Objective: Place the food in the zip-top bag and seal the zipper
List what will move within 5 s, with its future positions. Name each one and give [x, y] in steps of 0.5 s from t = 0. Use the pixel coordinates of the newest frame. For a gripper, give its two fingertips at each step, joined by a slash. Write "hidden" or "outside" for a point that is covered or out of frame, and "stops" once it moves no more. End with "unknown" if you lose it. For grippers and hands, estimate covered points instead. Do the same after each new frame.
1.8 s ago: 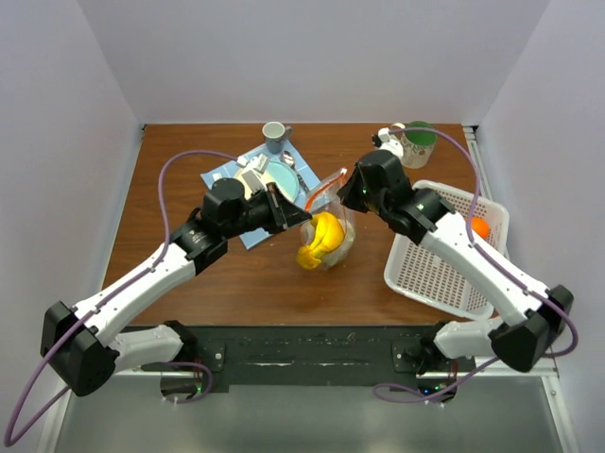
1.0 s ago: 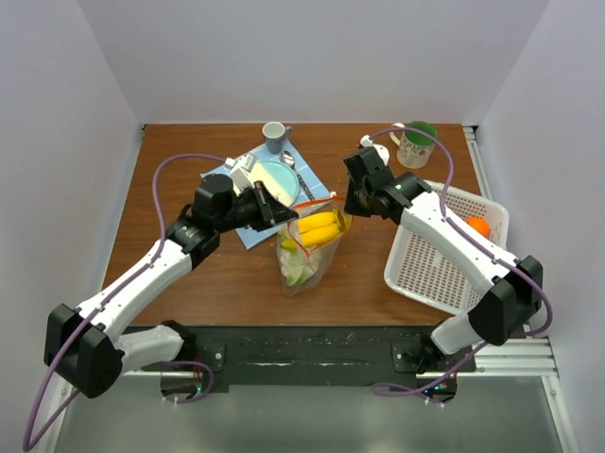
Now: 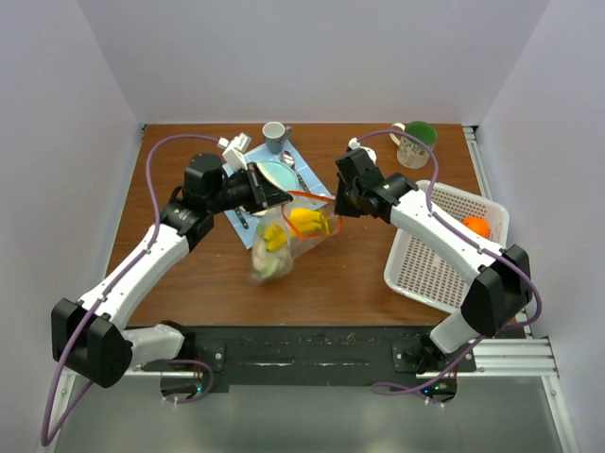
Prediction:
clear zip-top bag with orange zipper: [290, 234] [293, 234] [294, 234] [294, 236] [296, 239] [300, 243] [299, 243] [295, 242] [291, 251] [286, 260] [287, 255]
yellow banana bunch: [297, 226] [300, 225] [299, 225] [299, 226] [301, 226] [302, 229] [301, 229] [299, 228] [291, 238] stops
white cauliflower: [270, 260] [272, 254] [273, 253] [275, 254] [277, 252] [281, 249] [281, 253] [281, 263] [278, 276] [276, 284] [275, 277]
robot's left gripper: [291, 197]/[291, 197] [292, 205]/[292, 205] [293, 205]/[293, 205] [294, 205]/[294, 205] [300, 213]/[300, 213] [320, 222]/[320, 222] [323, 221]/[323, 221] [308, 211]/[308, 211] [314, 219]/[314, 219] stops
robot's right gripper: [338, 208]/[338, 208] [333, 207]/[341, 207] [322, 222]/[330, 220] [325, 222]/[335, 219] [334, 227]/[334, 227] [346, 226]/[346, 226] [339, 224]/[340, 224] [338, 220]/[338, 220] [328, 225]/[328, 225] stops

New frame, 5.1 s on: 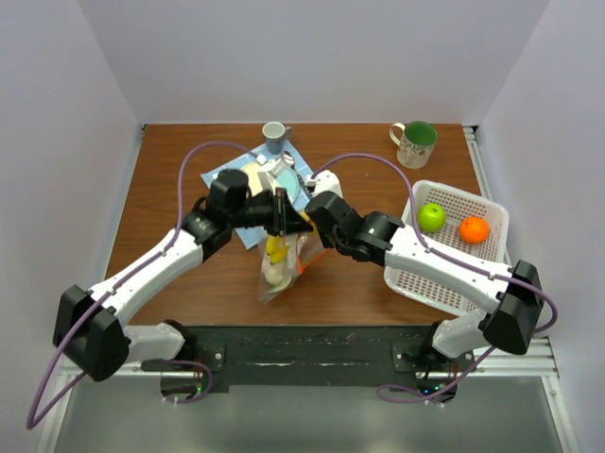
clear zip-top bag with orange zipper: [288, 253] [292, 257] [297, 257] [298, 257] [296, 257] [293, 259] [296, 258] stops
yellow banana bunch: [287, 240] [296, 236] [304, 231] [308, 230] [305, 234] [302, 239] stops
white cauliflower: [275, 273] [272, 267] [279, 264] [283, 264] [284, 267] stops
robot's left gripper: [311, 226]/[312, 227] [278, 208]/[290, 208] [268, 242]/[268, 242] [279, 245]/[279, 245] [286, 245]/[286, 245] [292, 244]/[292, 244] [301, 224]/[306, 224] [316, 223]/[324, 225] [321, 219]/[334, 225] [318, 219]/[331, 227] [325, 214]/[339, 223]
robot's right gripper: [328, 227]/[328, 227] [343, 234]/[343, 234] [351, 238]/[351, 238] [355, 239]/[355, 239] [344, 237]/[347, 237] [325, 235]/[336, 235] [333, 234]/[347, 235] [351, 235]/[363, 238] [370, 235]/[383, 240] [372, 244]/[386, 249] [364, 247]/[377, 252]

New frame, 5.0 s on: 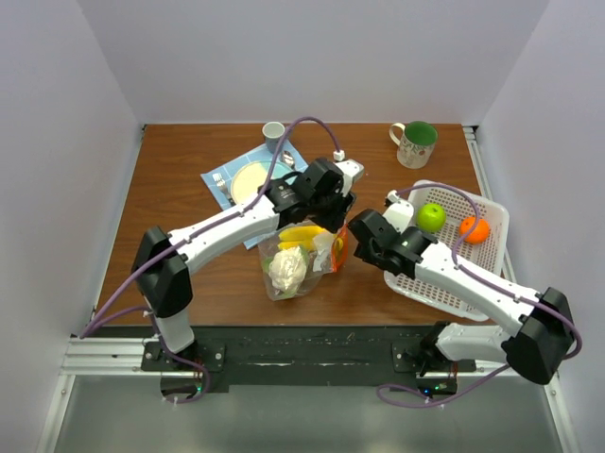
clear zip-top bag with orange zipper: [300, 258] [300, 258] [299, 254] [298, 249] [296, 246] [293, 237] [280, 216] [275, 225] [286, 233] [289, 236] [290, 236]
yellow banana bunch: [306, 239] [306, 239] [304, 237] [301, 234] [297, 232] [292, 226] [277, 213] [274, 226] [290, 230] [296, 233] [297, 233]
white cauliflower: [287, 269] [287, 269] [288, 267] [289, 264] [287, 263] [287, 258] [279, 248] [257, 255] [264, 259] stops
robot's left gripper: [328, 214]/[342, 224] [332, 230]/[342, 238] [332, 225]/[332, 225] [320, 213]/[320, 213] [320, 209]/[320, 209] [303, 203]/[303, 203] [263, 191]/[263, 191] [276, 207]/[276, 207] [288, 208]/[288, 208] stops
robot's right gripper: [363, 248]/[376, 253] [379, 248]/[392, 255] [356, 246]/[371, 252] [347, 239]/[358, 246] [337, 234]/[346, 242] [329, 222]/[329, 222] [307, 196]/[307, 196] [313, 209]/[325, 210] [400, 195]/[428, 209] [417, 194]/[443, 209] [422, 203]/[446, 219]

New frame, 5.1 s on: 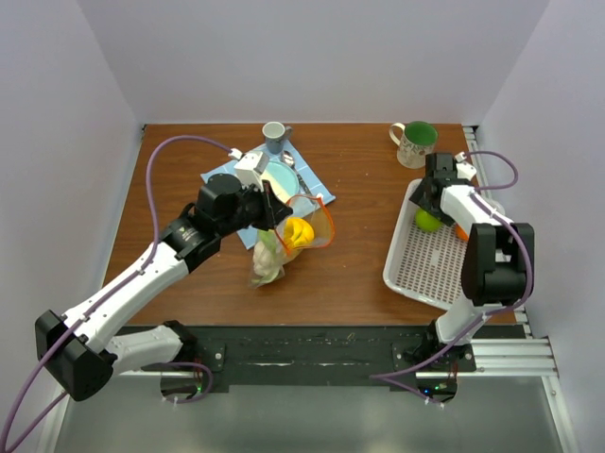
green apple: [428, 218] [431, 220] [433, 223] [411, 221] [350, 225] [313, 227] [314, 226] [317, 231] stops
orange fruit: [469, 229] [469, 233] [470, 250] [468, 262] hidden hidden [468, 262] [468, 262] [465, 260] [462, 259] [422, 236]
white perforated plastic basket: [444, 248] [446, 251] [448, 259] stops
robot's left gripper: [291, 209]/[291, 209] [291, 209]/[291, 209] [291, 208]/[291, 208] [293, 209]/[293, 209] [294, 208]/[294, 208] [292, 203]/[292, 203] [287, 195]/[287, 195] [297, 200]/[297, 200] stops
robot's right gripper: [422, 204]/[444, 219] [424, 205]/[444, 219] [433, 206]/[455, 222] [394, 199]/[419, 211] [302, 207]/[330, 210] [297, 202]/[331, 207] [420, 200]/[452, 220] [465, 238]/[489, 264] [460, 239]/[482, 263] [456, 246]/[477, 269] [445, 226]/[462, 242]

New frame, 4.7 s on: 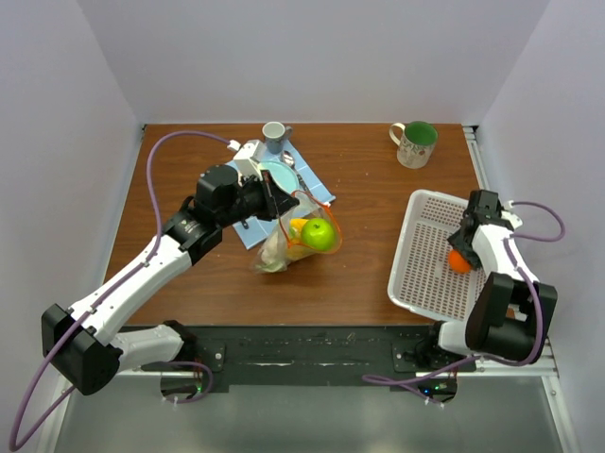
clear zip-top bag with orange zipper: [299, 234] [300, 235] [298, 236] [292, 239] [288, 241] [288, 244] [287, 249] [287, 253] [289, 255] [294, 256] [297, 254]
yellow banana bunch: [301, 237] [302, 238] [301, 242] [298, 249] [296, 254] [295, 255] [295, 258] [296, 262] [299, 262] [306, 259] [310, 263]
white cauliflower: [273, 253] [276, 255] [274, 255] [270, 255] [266, 255] [263, 256] [262, 258] [262, 260] [264, 261] [268, 261] [273, 260]
green apple: [318, 234] [319, 235] [317, 238] [312, 243] [307, 248] [304, 255] [302, 262] [302, 268] stops
orange fruit: [461, 260] [394, 220] [341, 212] [306, 220] [286, 225] [289, 230] [292, 235] [294, 239] [294, 241] hidden hidden
robot's left gripper: [298, 200]/[298, 200] [297, 200]/[297, 200] [294, 204]/[294, 204] [280, 202]/[280, 202] [275, 200]/[275, 200] [278, 205]/[278, 205] [281, 222]/[281, 222] [281, 230]/[281, 230] [281, 237]/[282, 237] [294, 219]/[308, 229] [329, 229]/[340, 241]
robot's right gripper: [459, 251]/[472, 264] [402, 196]/[421, 208] [301, 216]/[322, 221] [280, 222]/[304, 226] [282, 210]/[313, 214] [320, 191]/[343, 197] [314, 218]/[333, 227] [312, 224]/[325, 233] [320, 230]/[320, 230] [329, 230]/[329, 230] [333, 223]/[333, 223]

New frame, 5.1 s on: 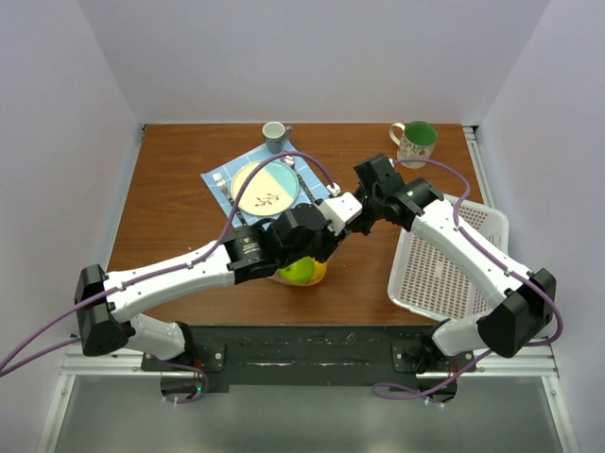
robot's left gripper: [328, 226]/[339, 238] [330, 214]/[341, 227] [333, 220]/[341, 230] [336, 224]/[339, 230] [332, 224]/[339, 234] [334, 229]/[335, 231] [328, 238]/[329, 240] [329, 236]/[330, 238] [338, 233]/[339, 235] stops
robot's right gripper: [334, 224]/[334, 224] [335, 225]/[335, 225] [335, 226]/[335, 226] [335, 227]/[335, 227] [334, 228]/[334, 228] [335, 227]/[335, 227] [349, 216]/[349, 216] [344, 223]/[351, 233] [335, 227]/[342, 238] stops

